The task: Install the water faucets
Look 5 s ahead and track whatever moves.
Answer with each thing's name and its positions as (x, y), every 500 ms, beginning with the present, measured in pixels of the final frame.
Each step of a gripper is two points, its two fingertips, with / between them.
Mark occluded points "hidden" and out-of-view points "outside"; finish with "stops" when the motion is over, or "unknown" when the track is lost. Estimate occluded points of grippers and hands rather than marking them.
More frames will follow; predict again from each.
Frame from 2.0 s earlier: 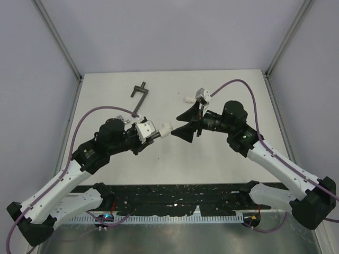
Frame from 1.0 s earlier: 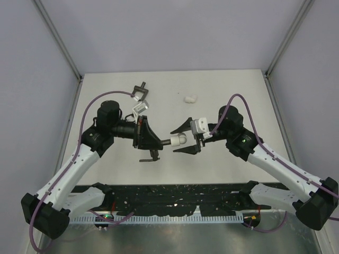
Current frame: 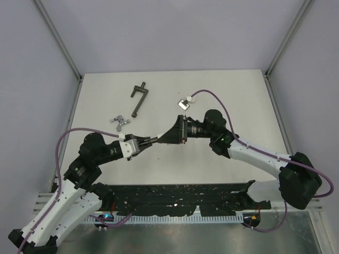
white plastic elbow fitting: (165, 137) (162, 131) (168, 133) (172, 133) (170, 130) (162, 126) (162, 129) (164, 135) (172, 135) (173, 138) (171, 138)
robot's left gripper: (150, 138)/(152, 143) (147, 135)/(149, 139) (153, 138)/(154, 141) (158, 137)/(158, 139) (157, 136)/(157, 138) (148, 133)/(150, 137) (146, 135)/(148, 139) (150, 138)/(152, 141) (157, 140)/(158, 142) stops
robot's right gripper: (159, 139)/(160, 139) (171, 124)/(174, 118) (178, 140)/(179, 120) (175, 145)/(172, 125) (167, 136)/(164, 125) (159, 128)/(157, 125) (162, 127)/(164, 123) (177, 135)/(182, 112) (172, 147)/(173, 123) (167, 148)/(167, 129) (166, 147)/(165, 135)

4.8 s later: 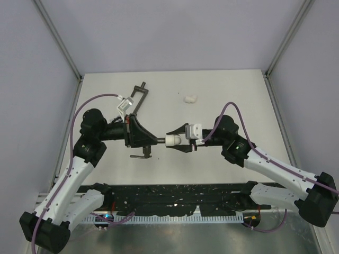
dark metal faucet with lever handle: (148, 146) (144, 140) (139, 141) (140, 143) (146, 147) (146, 146) (146, 145) (145, 145) (148, 148) (150, 144) (151, 144)
white plastic elbow fitting: (174, 140) (164, 133) (159, 134) (162, 136) (170, 139) (171, 139) (170, 139) (165, 138) (169, 139) (170, 131) (172, 134)
robot's left gripper: (157, 139)/(157, 141) (148, 135)/(150, 140) (142, 135)/(144, 139) (146, 137)/(148, 142) (154, 139)/(155, 142) (157, 139)/(158, 141) (154, 139)/(155, 144) (151, 144)/(152, 149) (155, 142)/(156, 144) (157, 135)/(158, 136) (158, 136)/(159, 137)
robot's right gripper: (166, 146)/(166, 135) (159, 142)/(160, 135) (156, 139)/(159, 135) (168, 144)/(171, 125) (172, 148)/(174, 124) (167, 150)/(166, 133) (161, 144)/(160, 134) (159, 132)/(162, 126) (174, 143)/(175, 121) (169, 150)/(169, 129) (166, 146)/(165, 128)

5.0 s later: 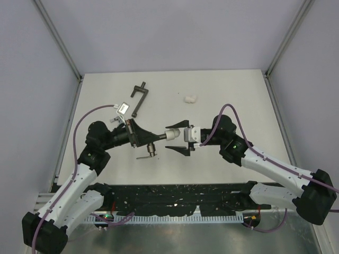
dark metal faucet with lever handle: (151, 144) (149, 143) (147, 141) (147, 142) (145, 144) (145, 145) (146, 140) (147, 138) (145, 138) (142, 140) (141, 140)
white plastic elbow fitting: (173, 134) (175, 138) (172, 136) (171, 138) (170, 140) (169, 140) (169, 136) (169, 135) (168, 138) (165, 142) (162, 140)
robot's left gripper: (158, 136)/(159, 137) (158, 135)/(158, 136) (155, 133)/(156, 135) (155, 135)/(156, 137) (155, 138)/(156, 141) (147, 125)/(153, 136) (141, 130)/(147, 137) (149, 132)/(152, 137) (150, 134)/(151, 137) (145, 135)/(147, 142) (142, 136)/(145, 141)
robot's right gripper: (166, 146)/(165, 128) (167, 145)/(166, 137) (166, 153)/(165, 135) (165, 148)/(165, 132) (162, 146)/(162, 137) (161, 146)/(161, 137) (161, 141)/(162, 133) (161, 140)/(162, 131) (161, 139)/(161, 131) (155, 142)/(155, 140) (166, 126)/(172, 113)

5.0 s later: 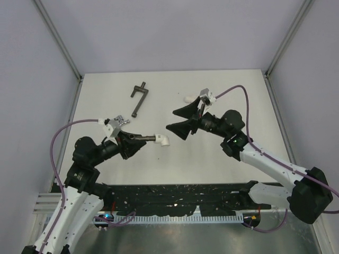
white plastic elbow fitting: (162, 140) (163, 137) (166, 139) (166, 137) (165, 135) (165, 133) (166, 131) (167, 132) (167, 132) (164, 134) (162, 134)
robot's left gripper: (142, 136)/(145, 141) (143, 137)/(146, 137) (146, 139)/(149, 139) (147, 138)/(149, 139) (146, 142)/(148, 148) (148, 145)/(149, 151) (149, 134)/(151, 136) (152, 134)/(152, 135) (149, 133)/(151, 137) (142, 131)/(145, 137) (142, 133)/(145, 137)
robot's right gripper: (167, 126)/(173, 112) (169, 148)/(173, 124) (163, 147)/(164, 128) (161, 141)/(162, 131) (157, 135)/(157, 129) (164, 122)/(168, 113) (171, 138)/(173, 119) (165, 145)/(165, 126) (162, 139)/(160, 131) (157, 139)/(156, 136) (165, 131)/(168, 118)

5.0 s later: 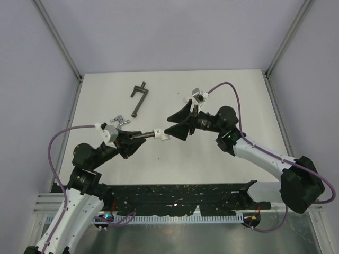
dark metal faucet with lever handle: (140, 138) (147, 139) (149, 138) (148, 139) (144, 140) (145, 144) (145, 141) (147, 140) (147, 139) (144, 139) (143, 139)
white plastic elbow fitting: (162, 134) (169, 134) (173, 133) (171, 135) (165, 136) (164, 141) (167, 136) (170, 135) (169, 137) (164, 141) (163, 141)
robot's left gripper: (141, 132)/(145, 137) (150, 136)/(152, 136) (154, 135)/(155, 135) (154, 136)/(155, 136) (146, 136)/(149, 142) (145, 140)/(147, 146) (147, 137)/(149, 138) (151, 136)/(152, 135) (152, 135)/(152, 135) (141, 132)/(145, 139) (139, 132)/(143, 139)
robot's right gripper: (165, 131)/(167, 119) (174, 142)/(177, 119) (168, 148)/(169, 125) (166, 142)/(166, 128) (158, 140)/(158, 133) (158, 135)/(158, 129) (169, 140)/(172, 121) (166, 146)/(168, 128) (164, 142)/(165, 133) (155, 147)/(156, 138) (155, 145)/(155, 137)

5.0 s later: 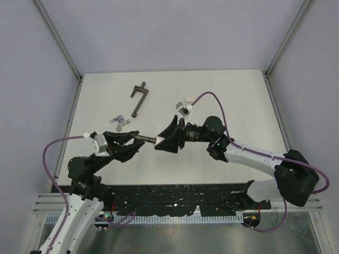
dark metal faucet with lever handle: (142, 139) (144, 134) (145, 135) (146, 134) (146, 132) (176, 111) (225, 102) (235, 101) stops
white plastic elbow fitting: (163, 141) (165, 137) (166, 137) (164, 138) (163, 139) (188, 120) (223, 116) (231, 114) stops
robot's left gripper: (139, 132)/(143, 139) (141, 128)/(145, 134) (142, 130)/(145, 133) (142, 127)/(145, 130) (137, 120)/(146, 129) (104, 118)/(124, 121) (89, 127)/(111, 126) (82, 129)/(105, 126) (73, 132)/(96, 127) (79, 135)/(101, 131) (83, 137)/(105, 133)
robot's right gripper: (155, 145)/(155, 137) (157, 141)/(158, 133) (160, 139)/(162, 128) (158, 142)/(158, 135) (158, 142)/(159, 135) (183, 122)/(188, 120) (222, 114)/(227, 116) (228, 107)/(240, 113) (243, 89)/(260, 92) (246, 108)/(268, 109) (258, 121)/(280, 126)

